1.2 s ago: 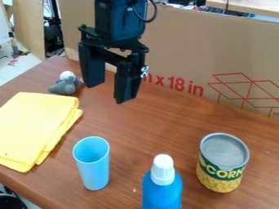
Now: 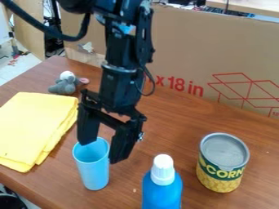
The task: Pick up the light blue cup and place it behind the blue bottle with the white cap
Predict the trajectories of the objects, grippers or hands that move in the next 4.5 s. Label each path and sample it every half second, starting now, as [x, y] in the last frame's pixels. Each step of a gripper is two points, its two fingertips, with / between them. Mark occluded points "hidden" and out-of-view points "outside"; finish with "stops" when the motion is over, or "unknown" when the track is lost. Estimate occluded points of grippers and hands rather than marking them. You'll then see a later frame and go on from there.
light blue cup: [92, 163] [92, 163] [92, 163] [93, 163] [113, 143] [153, 105] [160, 109] [163, 113] stops
black robot gripper: [88, 142]/[117, 161] [86, 154]/[114, 172] [89, 160]/[109, 175] [95, 163]/[105, 171] [117, 143]/[123, 149] [156, 103]/[162, 108] [163, 106]/[168, 110] [165, 107]/[172, 112] [161, 86]/[177, 96] [108, 80]/[129, 97]

